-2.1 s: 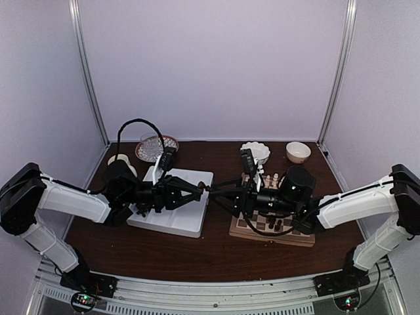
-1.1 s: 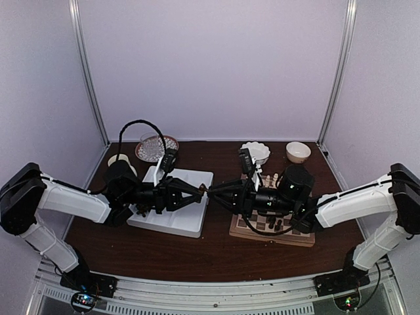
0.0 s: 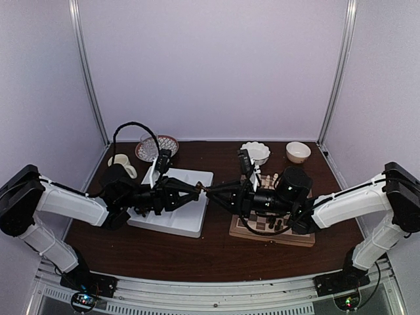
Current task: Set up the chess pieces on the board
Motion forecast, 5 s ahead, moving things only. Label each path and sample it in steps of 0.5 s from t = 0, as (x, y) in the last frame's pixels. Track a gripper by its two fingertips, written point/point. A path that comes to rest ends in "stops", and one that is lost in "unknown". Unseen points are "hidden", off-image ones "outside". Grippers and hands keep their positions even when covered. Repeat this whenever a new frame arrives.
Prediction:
dark chess bishop: (201, 187) (208, 179) (270, 147) (301, 190) hidden hidden hidden hidden hidden hidden (288, 227)
robot's right gripper: (208, 193)/(208, 189) (215, 185)/(215, 184) (276, 152)/(278, 152) (307, 196)/(309, 195) (297, 214)/(300, 213) (290, 228)/(292, 227) (289, 229)/(291, 228) (290, 229)/(292, 229) (287, 230)/(294, 228) (286, 230)/(295, 226) (289, 195)/(298, 192)

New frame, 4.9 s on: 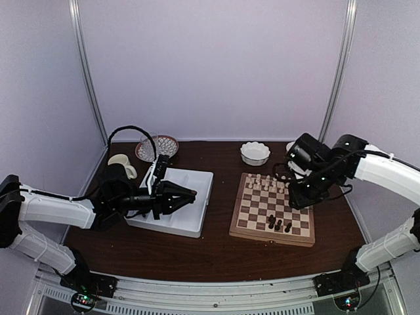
short dark chess piece: (194, 194) (194, 194) (194, 194) (198, 195) (209, 199) hidden hidden hidden (212, 207) (203, 200) (188, 213)
robot's left gripper: (194, 194)/(194, 197) (194, 194)/(194, 197) (194, 194)/(195, 196) (199, 192)/(199, 194) (212, 203)/(212, 204) (215, 207)/(216, 207) (216, 205)/(216, 206) (215, 203)/(215, 207) (184, 185)/(188, 201) (175, 195)/(181, 215) (178, 201)/(183, 219)
robot's right gripper: (290, 205)/(300, 202) (258, 173)/(277, 171) (204, 198)/(221, 185) (225, 205)/(242, 181) (218, 216)/(231, 186) (210, 219)/(219, 198) (207, 214)/(214, 200) (210, 212)/(215, 201) (211, 207)/(216, 198) (199, 203)/(204, 199) (187, 213)/(190, 212)

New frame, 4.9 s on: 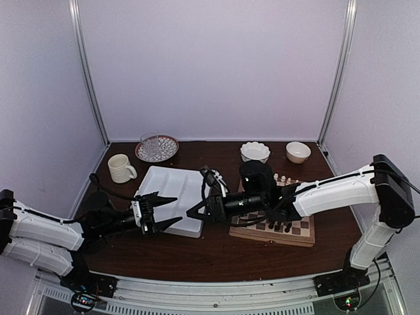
short dark chess piece: (189, 213) (183, 214) (180, 214) (183, 214) (198, 213) (220, 210) hidden hidden (243, 223) stops
robot's left gripper: (177, 199)/(182, 217) (184, 206)/(187, 222) (186, 210)/(187, 217) (186, 211)/(188, 216) (197, 213)/(198, 218) (225, 205)/(226, 209) (243, 220)/(244, 223) (245, 225)/(246, 228) (242, 219)/(245, 229) (225, 202)/(231, 217) (176, 176)/(192, 189)
robot's right gripper: (188, 214)/(192, 213) (182, 214)/(185, 214) (178, 215)/(180, 215) (178, 213)/(183, 213) (213, 175)/(222, 173) (249, 175)/(268, 167) (272, 169)/(293, 163) (276, 166)/(298, 161) (268, 170)/(293, 164) (272, 161)/(298, 159) (258, 206)/(276, 198)

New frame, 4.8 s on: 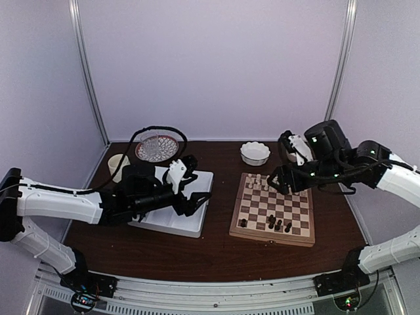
robot's left gripper: (197, 177)/(211, 194) (159, 178)/(175, 186) (156, 180)/(172, 187) (158, 181)/(174, 189) stops
robot's right gripper: (268, 182)/(287, 177) (242, 218)/(255, 211) (236, 224)/(248, 217) (239, 224)/(248, 217) (241, 222)/(247, 218) (242, 223)/(246, 221) (244, 212)/(247, 210) (269, 192)/(272, 190) (298, 190)/(302, 189) (320, 194)/(324, 194) (317, 219)/(321, 219)

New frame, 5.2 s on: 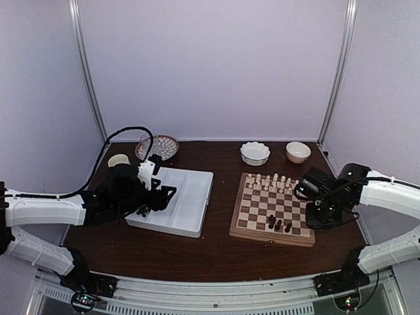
robot's left gripper: (160, 182)/(175, 189) (161, 183)/(176, 190) (161, 184)/(176, 191) (161, 184)/(176, 191) (161, 184)/(176, 191) (158, 185)/(174, 192) (141, 192)/(153, 196) (145, 192)/(152, 195) (146, 192)/(153, 194) stops
robot's right gripper: (313, 225)/(317, 225) (306, 228)/(310, 228) (305, 230)/(308, 231) (304, 230)/(308, 230) (299, 224)/(319, 225) (302, 202)/(320, 203) (273, 165)/(291, 167) (259, 162)/(276, 161) stops

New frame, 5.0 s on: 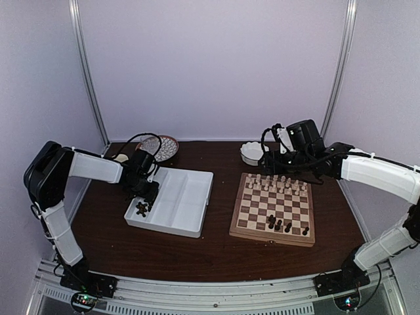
dark brown chess piece: hidden hidden (169, 186) (189, 197) (190, 196) (191, 195) (187, 193) (189, 195) (190, 195) (195, 193) (205, 194)
robot's left gripper: (149, 193)/(155, 194) (147, 191)/(150, 191) (166, 189)/(168, 191) (186, 200)/(188, 203) (186, 197)/(189, 201) (186, 196)/(189, 200) (182, 195)/(185, 198) (184, 196)/(187, 200) (184, 196)/(187, 200) (190, 194)/(192, 197) (201, 197)/(204, 201)
robot's right gripper: (259, 163)/(276, 162) (258, 164)/(275, 163) (240, 172)/(254, 169) (216, 195)/(226, 191) (209, 193)/(218, 191) (210, 194)/(220, 192) (213, 181)/(221, 181) (221, 170)/(221, 171) (223, 175)/(222, 173) (220, 178)/(228, 175) (214, 197)/(220, 199)

